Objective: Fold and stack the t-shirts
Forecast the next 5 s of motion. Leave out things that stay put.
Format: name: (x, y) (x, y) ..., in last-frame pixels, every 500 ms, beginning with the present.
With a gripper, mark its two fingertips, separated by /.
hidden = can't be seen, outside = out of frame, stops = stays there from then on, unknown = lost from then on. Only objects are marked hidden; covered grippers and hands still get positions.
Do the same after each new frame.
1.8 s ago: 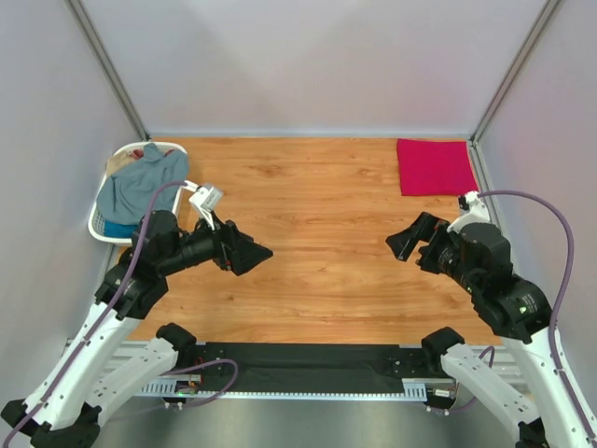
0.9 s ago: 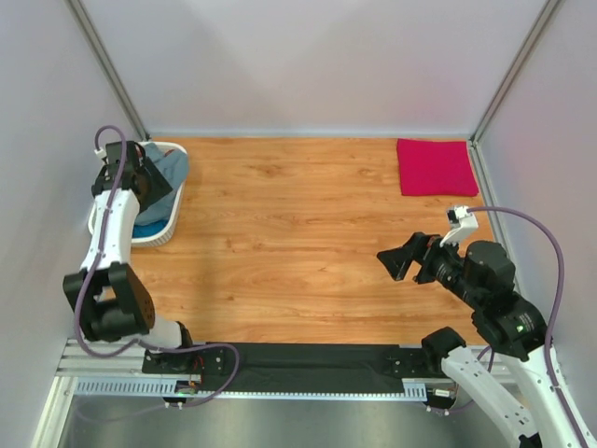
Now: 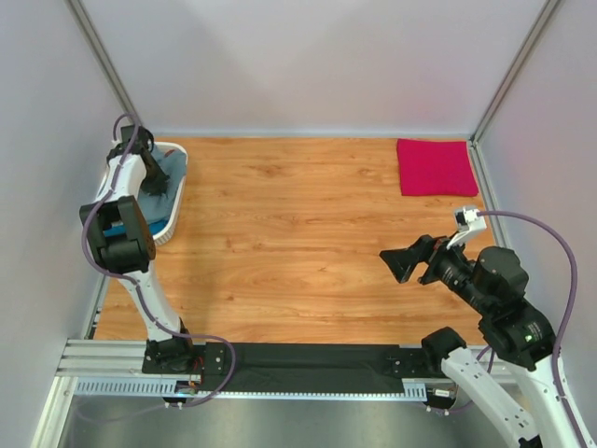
grey-blue t-shirt: (145, 186) (158, 139) (302, 250) (306, 282) (307, 277) (305, 259) (308, 245) (310, 241) (305, 241) (301, 238) (301, 238)
robot's left gripper: (162, 192)/(163, 192) (151, 104)/(151, 104) (277, 241)/(282, 241) (260, 256)/(277, 254) (248, 286)/(263, 284) (269, 240)/(269, 240) (255, 211)/(271, 211) (273, 298)/(287, 300) (262, 255)/(277, 254) (253, 222)/(272, 222) (264, 304)/(280, 306)
robot's right gripper: (381, 251)/(409, 246) (391, 249)/(419, 247) (398, 257)/(428, 261) (363, 239)/(388, 245) (374, 269)/(393, 275) (377, 268)/(377, 268) (345, 280)/(345, 280) (357, 288)/(357, 288) (355, 301)/(355, 301) (338, 292)/(345, 295) (349, 272)/(357, 275)

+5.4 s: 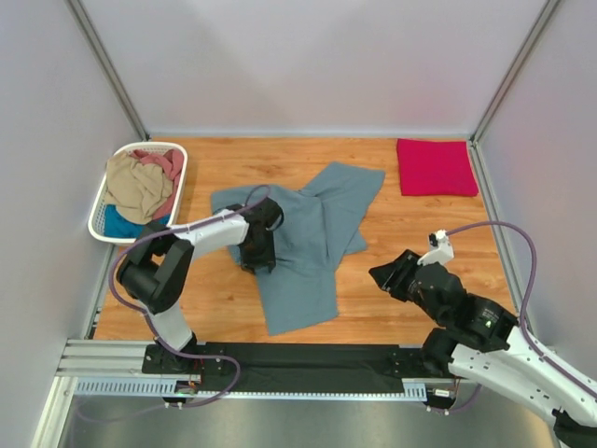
grey-blue t-shirt: (298, 237) (294, 231) (292, 231) (292, 230) (290, 225) (287, 219) (288, 219) (289, 219) (298, 219) (324, 236) (341, 248)
robot's left gripper: (255, 272)/(269, 270) (239, 261)/(256, 259) (228, 305)/(242, 300) (238, 307)/(240, 307) (217, 252)/(217, 252) (199, 248)/(199, 248) (201, 251)/(201, 251) (201, 251)/(201, 251) (198, 238)/(198, 238) (176, 214)/(176, 214) (204, 170)/(204, 170)
robot's right gripper: (371, 271)/(379, 274) (366, 275)/(374, 278) (365, 276)/(372, 278) (369, 279)/(377, 281) (380, 235)/(389, 241) (383, 205)/(391, 211) (390, 210)/(395, 215) (393, 207)/(399, 211) (408, 197)/(408, 197) (507, 178)/(507, 178) (470, 147)/(470, 147)

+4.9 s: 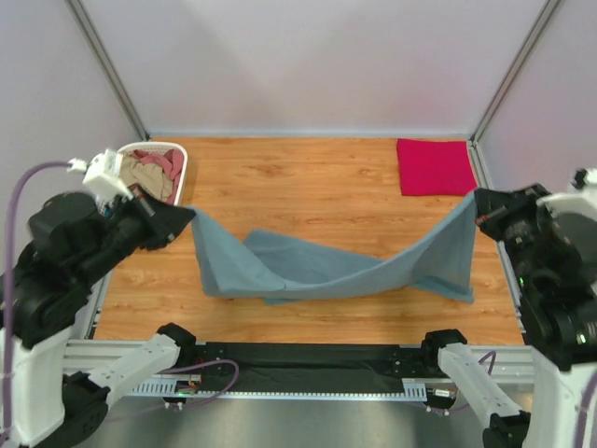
grey-blue t-shirt: (336, 263) (346, 183) (329, 159) (295, 229) (314, 278) (319, 166) (300, 157) (307, 200) (298, 227) (299, 224) (301, 222)
robot's left gripper: (196, 207)/(196, 207) (179, 53)/(179, 53) (163, 113)/(163, 113) (130, 171)/(130, 171) (150, 158)/(150, 158) (178, 42)/(178, 42) (144, 95)/(144, 95) (186, 254)/(186, 254) (189, 280)/(189, 280) (181, 266)/(181, 266) (193, 241)/(193, 241)
robot's right gripper: (480, 187)/(480, 187) (501, 26)/(501, 26) (511, 92)/(511, 92) (506, 181)/(506, 181) (497, 165)/(497, 165) (473, 39)/(473, 39) (486, 97)/(486, 97) (429, 235)/(429, 235) (425, 268)/(425, 268) (431, 261)/(431, 261) (431, 242)/(431, 242)

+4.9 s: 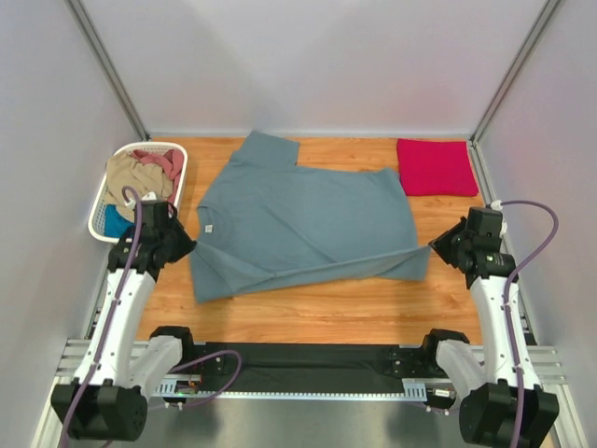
robot's left gripper: (193, 244)/(193, 244) (201, 214)/(201, 214) (216, 190)/(216, 190) (218, 187)/(218, 187) (220, 185)/(220, 185) (211, 190)/(211, 190) (192, 197)/(209, 192) (214, 266)/(227, 260) (209, 274)/(225, 266) (209, 266)/(209, 266) (203, 278)/(206, 277)
robot's right gripper: (432, 243)/(432, 243) (425, 239)/(425, 239) (423, 239)/(423, 239) (415, 237)/(415, 237) (416, 233)/(416, 233) (416, 224)/(416, 224) (421, 221)/(428, 229) (416, 265)/(423, 275) (417, 267)/(422, 275) (426, 270)/(426, 270) (430, 281)/(430, 281)

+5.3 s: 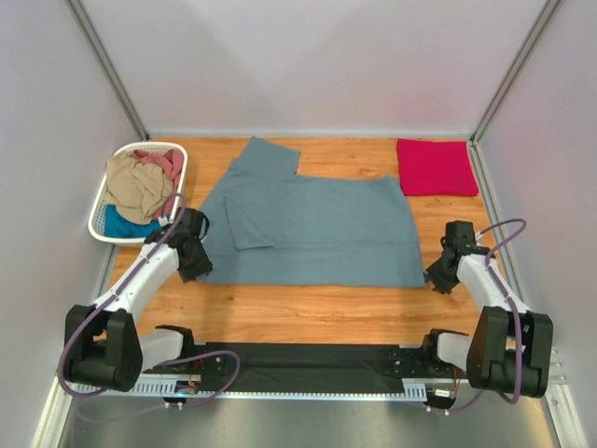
robot's left gripper: (196, 278)/(206, 273) (218, 236)/(228, 231) (228, 244)/(236, 240) (233, 242)/(239, 240) (239, 237)/(239, 237) (247, 226)/(247, 226) (259, 216)/(259, 216) (269, 211)/(269, 211) (271, 202)/(272, 202) (238, 225)/(244, 225) (202, 277)/(209, 275)
robot's right gripper: (429, 282)/(434, 287) (415, 254)/(425, 263) (413, 244)/(422, 253) (415, 243)/(424, 251) (417, 242)/(426, 251) (417, 242)/(427, 251) (419, 243)/(429, 251) (419, 243)/(429, 251) (420, 242)/(430, 250) (408, 247)/(415, 254) (405, 275)/(409, 279)

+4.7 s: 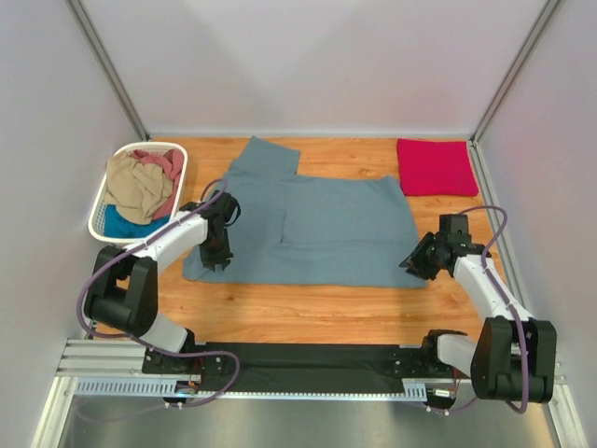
grey-blue t-shirt: (301, 224) (301, 224) (302, 226) (302, 226) (302, 227) (300, 235) (300, 243) stops
robot's left gripper: (216, 268)/(222, 267) (194, 281)/(202, 279) (182, 278)/(189, 275) (220, 207)/(228, 205) (220, 252)/(226, 250) (213, 265)/(219, 263) (201, 254)/(208, 252) (229, 218)/(237, 216) (237, 205)/(244, 203) stops
robot's right gripper: (401, 265)/(406, 269) (406, 272)/(410, 276) (410, 280)/(416, 286) (403, 220)/(412, 226) (399, 264)/(408, 269) (403, 272)/(410, 278) (409, 282)/(418, 290) (393, 211)/(407, 218) (395, 195)/(409, 202) (388, 196)/(402, 202) (396, 191)/(405, 194)

